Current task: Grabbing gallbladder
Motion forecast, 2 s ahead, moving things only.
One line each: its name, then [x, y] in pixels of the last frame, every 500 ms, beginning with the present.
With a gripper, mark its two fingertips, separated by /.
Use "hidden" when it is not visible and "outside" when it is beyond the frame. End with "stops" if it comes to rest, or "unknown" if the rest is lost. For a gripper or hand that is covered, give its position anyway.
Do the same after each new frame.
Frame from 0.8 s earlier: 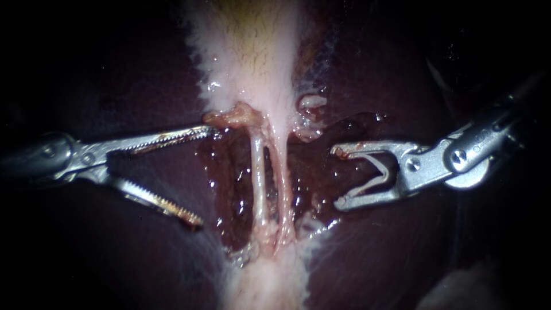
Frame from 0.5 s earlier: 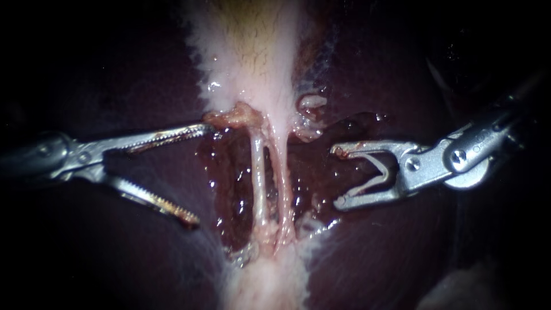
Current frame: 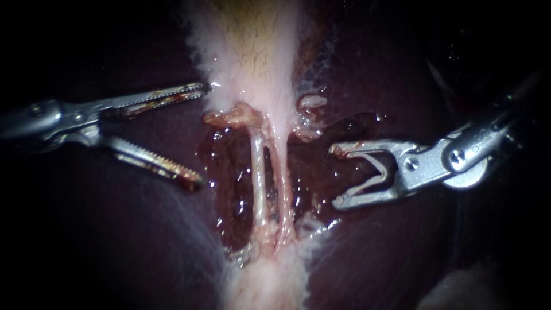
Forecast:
left gripper: [209, 87]/[201, 184] [232, 90]/[221, 170] [225, 90]/[217, 149] [217, 91]/[213, 129] [209, 91]/[208, 108]

